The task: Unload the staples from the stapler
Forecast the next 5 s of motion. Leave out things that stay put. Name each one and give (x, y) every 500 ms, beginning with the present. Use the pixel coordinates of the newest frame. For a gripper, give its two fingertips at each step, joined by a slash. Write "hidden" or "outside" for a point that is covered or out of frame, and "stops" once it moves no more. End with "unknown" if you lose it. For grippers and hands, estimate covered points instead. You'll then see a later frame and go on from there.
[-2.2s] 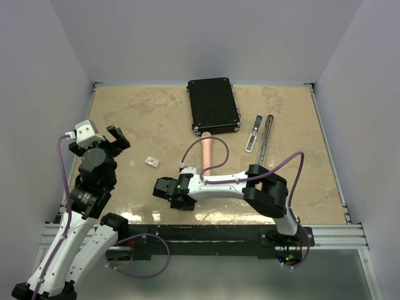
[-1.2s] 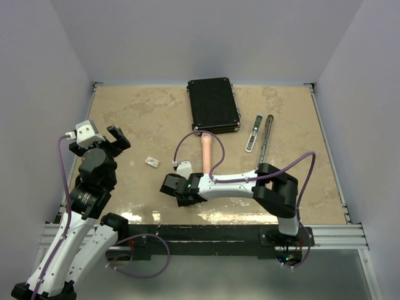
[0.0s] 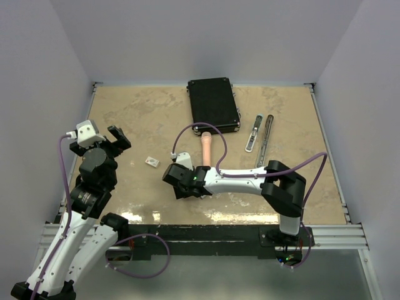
robot's right gripper: (180, 191)/(189, 188) (182, 192)/(192, 189) (184, 191)/(191, 189) (185, 191)/(190, 188) (198, 186)/(203, 182) (200, 192)/(205, 188) (200, 193)/(204, 188) (199, 193)/(205, 189) (199, 194)/(205, 188) (198, 193)/(204, 188) (204, 186)/(210, 182)

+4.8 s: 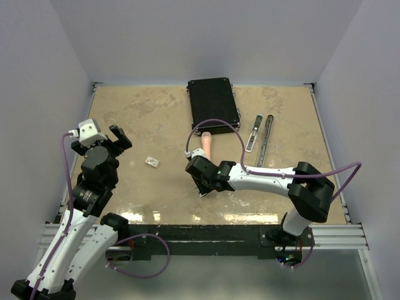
small white staple box: (152, 162) (152, 162) (152, 162) (152, 162) (152, 162) (152, 162) (152, 162) (152, 162) (152, 165) (154, 168) (159, 172)
robot's left gripper: (96, 138)/(121, 128) (96, 138)/(121, 128) (96, 138)/(121, 128) (98, 138)/(122, 128) (122, 140)/(137, 136) (142, 136)/(142, 136) (147, 147)/(147, 147) (149, 151)/(149, 151) (149, 158)/(149, 158) (148, 166)/(148, 166) (160, 175)/(160, 175)
robot's right gripper: (202, 187)/(208, 183) (206, 187)/(212, 184) (204, 190)/(209, 187) (199, 191)/(207, 187) (189, 187)/(208, 178) (189, 186)/(208, 177) (190, 185)/(208, 176) (191, 185)/(209, 175) (192, 184)/(210, 175) (194, 182)/(213, 172) (197, 180)/(216, 171)

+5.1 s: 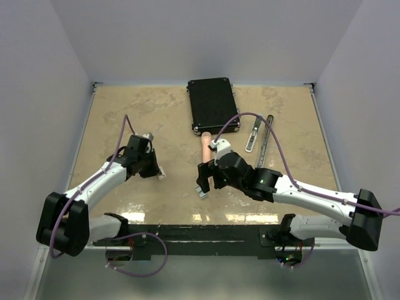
robot's left gripper: (161, 173)/(161, 173) (159, 164)/(159, 164) (159, 172)/(159, 172) (158, 173)/(158, 173) (159, 172)/(159, 172) (150, 161)/(150, 161) (152, 166)/(152, 166) (154, 170)/(154, 170) (149, 163)/(149, 163) (148, 153)/(148, 153) (149, 155)/(149, 155)
robot's right gripper: (197, 181)/(216, 171) (197, 191)/(213, 182) (196, 191)/(213, 182) (196, 191)/(213, 182) (196, 191)/(213, 183) (197, 194)/(214, 186) (197, 201)/(213, 192) (193, 201)/(205, 194) (189, 202)/(199, 196) (181, 199)/(196, 193) (174, 192)/(190, 185)

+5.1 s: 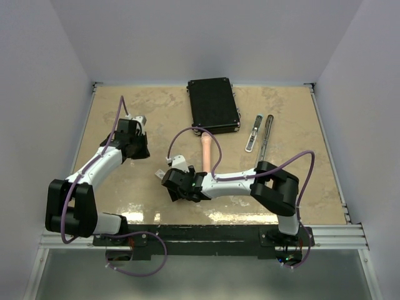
robot's left gripper: (149, 155)/(149, 155) (150, 155)/(150, 155) (148, 155)/(149, 155) (148, 158)/(150, 158) (150, 160)/(153, 160) (151, 161)/(155, 161) (152, 161)/(156, 161) (153, 164)/(156, 164) (154, 165)/(156, 164) (156, 166)/(158, 166) (156, 168)/(158, 167)
robot's right gripper: (175, 192)/(190, 185) (182, 193)/(193, 187) (185, 191)/(191, 188) (178, 189)/(183, 186) (171, 190)/(179, 184) (175, 190)/(180, 186) (175, 189)/(180, 185) (175, 189)/(180, 186) (174, 189)/(178, 186) (171, 189)/(175, 185) (170, 189)/(175, 186)

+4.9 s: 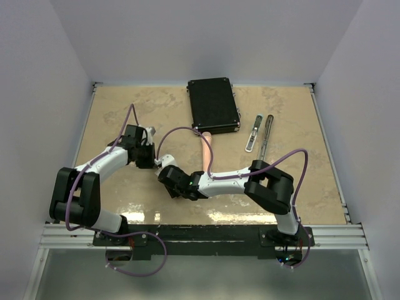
robot's right gripper: (170, 189)/(175, 186) (170, 188)/(175, 185) (170, 188)/(175, 185) (169, 188)/(173, 185) (166, 187)/(171, 184) (166, 186)/(171, 182) (168, 184)/(172, 181) (169, 183)/(178, 176) (182, 187)/(190, 181) (179, 183)/(188, 177) (173, 179)/(181, 174)

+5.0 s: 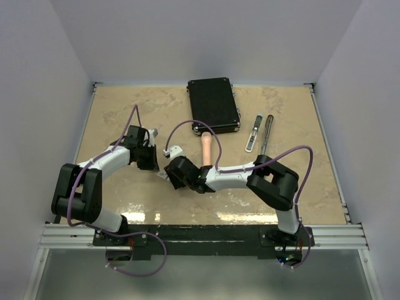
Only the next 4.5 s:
robot's left gripper: (157, 169)/(159, 169) (158, 169)/(159, 169) (158, 166)/(159, 166) (156, 159)/(159, 159) (151, 160)/(153, 160) (155, 164)/(156, 164) (156, 165)/(157, 165) (149, 152)/(152, 152) (146, 123)/(160, 130) (148, 132)/(164, 145)
robot's right gripper: (173, 179)/(182, 174) (168, 177)/(177, 172) (167, 176)/(176, 171) (179, 179)/(189, 174) (177, 180)/(187, 175) (170, 175)/(179, 171) (168, 173)/(178, 169) (177, 172)/(187, 168) (189, 151)/(210, 144) (201, 155)/(222, 150)

